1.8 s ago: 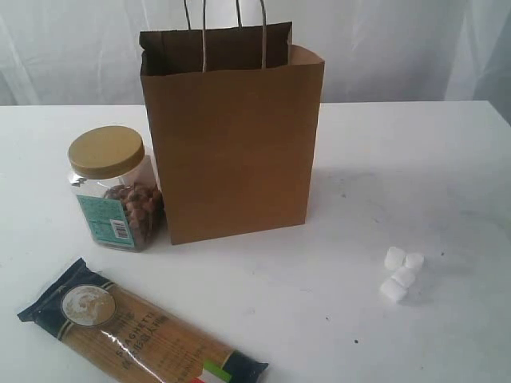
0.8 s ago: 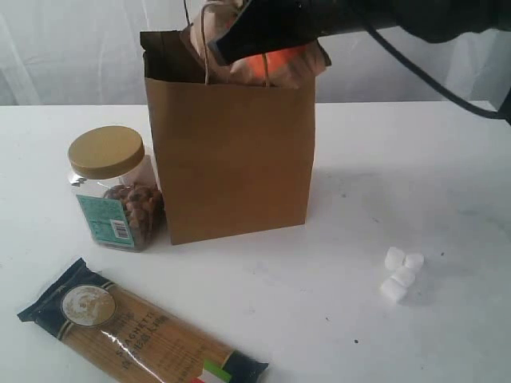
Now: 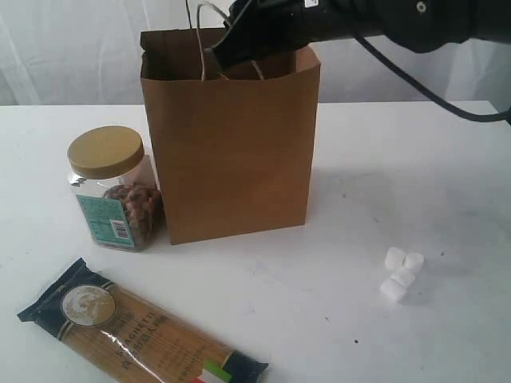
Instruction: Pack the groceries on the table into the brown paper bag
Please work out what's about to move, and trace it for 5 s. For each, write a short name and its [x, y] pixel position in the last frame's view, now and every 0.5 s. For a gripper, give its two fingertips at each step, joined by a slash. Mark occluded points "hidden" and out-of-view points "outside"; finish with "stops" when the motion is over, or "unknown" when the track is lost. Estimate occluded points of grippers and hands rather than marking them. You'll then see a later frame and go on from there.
robot's left gripper: outside outside outside outside outside outside outside outside outside outside [7, 169]/[11, 169]
robot's right gripper: [230, 27]/[258, 7] [340, 16]/outside outside outside outside outside outside outside [447, 236]/[447, 236] [250, 237]/[250, 237] [169, 238]/[169, 238]

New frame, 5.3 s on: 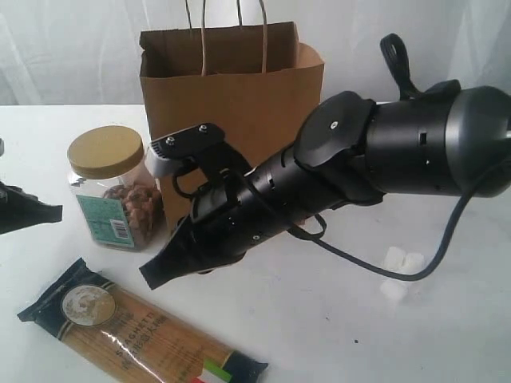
nut jar with gold lid: [116, 189] [116, 189] [119, 190] [122, 191] [123, 191] [123, 191] [122, 173] [122, 173] [122, 173] [119, 169] [113, 163]
robot's left gripper: [30, 201]/[33, 201] [16, 160]/[61, 180] [4, 164]/[72, 187] [36, 185]/[96, 204] [53, 189]/[106, 219] [74, 190]/[121, 225] [84, 171]/[130, 204] [83, 171]/[129, 204] [84, 176]/[130, 207] [60, 180]/[110, 200] [63, 152]/[95, 178]
robot's right gripper: [166, 260]/[166, 260] [183, 253]/[183, 253] [184, 244]/[184, 244] [187, 224]/[187, 224] [187, 223]/[187, 223] [184, 243]/[184, 243] [183, 257]/[183, 257] [183, 258]/[183, 258] [182, 264]/[182, 264] stops

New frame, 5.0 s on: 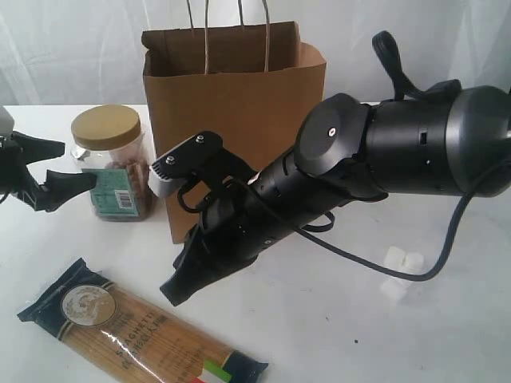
nut jar with gold lid: [113, 163] [122, 157] [132, 151] [145, 147] stops
brown paper bag: [234, 133] [237, 133] [239, 133] [245, 132] stops
robot's left gripper: [63, 152]/[95, 178] [69, 139]/[96, 165] [89, 159]/[112, 182] [128, 164]/[148, 190] [129, 164]/[149, 190] [129, 164]/[149, 190] [127, 165]/[149, 189] [67, 121]/[99, 131] [58, 22]/[60, 22] [140, 34]/[142, 35] [150, 68]/[152, 70]

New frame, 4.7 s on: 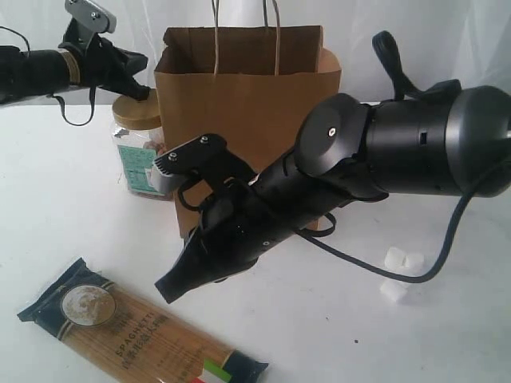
nut jar with gold lid: [147, 144] [147, 144] [147, 144] [147, 144] [147, 144] [147, 144] [146, 145] [140, 156] [133, 173] [131, 178] [129, 183]
robot's left gripper: [144, 59]/[146, 60] [144, 60]/[146, 61] [119, 36]/[121, 36] [4, 15]/[7, 15] [19, 130]/[22, 131] [108, 17]/[110, 17] [160, 59]/[162, 59] [148, 98]/[150, 98] [129, 94]/[131, 95] [130, 115]/[132, 116] [125, 110]/[127, 110]
robot's right gripper: [182, 271]/[182, 271] [182, 273]/[182, 273] [182, 274]/[182, 274] [182, 275]/[182, 275] [182, 267]/[182, 267] [182, 267]/[182, 267] [181, 279]/[181, 279] [181, 291]/[181, 291] [181, 291]/[181, 291] [181, 296]/[181, 296] [181, 288]/[181, 288]

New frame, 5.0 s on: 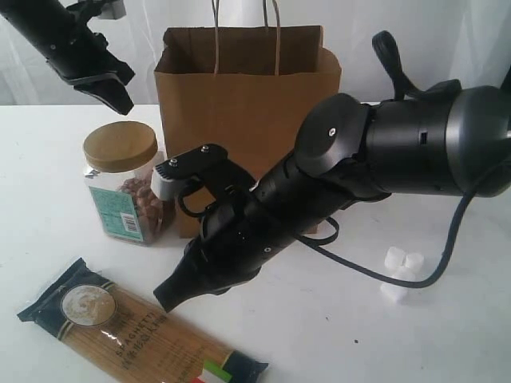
nut jar with gold lid: [129, 183] [123, 201] [119, 211] stops
robot's left gripper: [125, 110]/[127, 110] [118, 148]/[120, 148] [105, 106]/[108, 106] [39, 105]/[42, 105] outside [23, 202]/[26, 201] [36, 233]/[39, 232] [49, 248]/[73, 255] [27, 243]/[103, 252] [64, 228]/[133, 248] [71, 234]/[139, 247]
robot's right gripper: [181, 288]/[181, 288] [181, 287]/[181, 287] [188, 271]/[188, 271] [230, 247]/[230, 247] [229, 244]/[229, 244] [230, 244]/[230, 244] [234, 246]/[234, 246] [234, 246]/[234, 246] [234, 246]/[234, 246] [233, 245]/[234, 245] [188, 249]/[188, 249]

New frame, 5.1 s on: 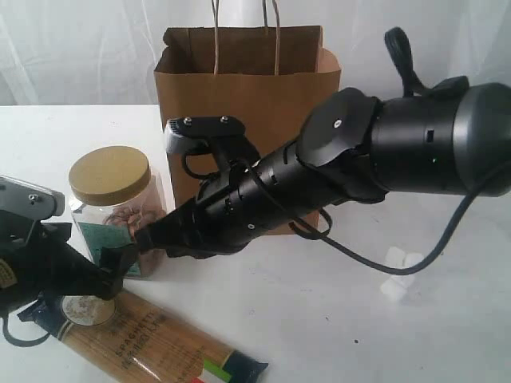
nut jar with gold lid: [119, 211] [119, 211] [119, 211] [119, 211] [113, 207] [112, 206] [113, 202] [92, 172] [65, 131] [62, 106] [72, 70]
robot's left gripper: [73, 232]/[141, 244] [78, 225]/[145, 234] [84, 221]/[149, 229] [94, 218]/[158, 225] [92, 226]/[152, 227] [95, 224]/[152, 227] [94, 223]/[151, 227] [76, 176]/[139, 190] [15, 168]/[86, 188] [0, 128]/[73, 144] [10, 71]/[70, 77]
robot's right gripper: [172, 245]/[172, 245] [170, 225]/[170, 225] [161, 220]/[161, 220] [158, 218]/[158, 218] [146, 229]/[146, 229] [139, 237]/[139, 237] [156, 250]/[156, 250] [197, 288]/[197, 288] [270, 323]/[270, 323] [307, 339]/[307, 339] [367, 305]/[367, 305]

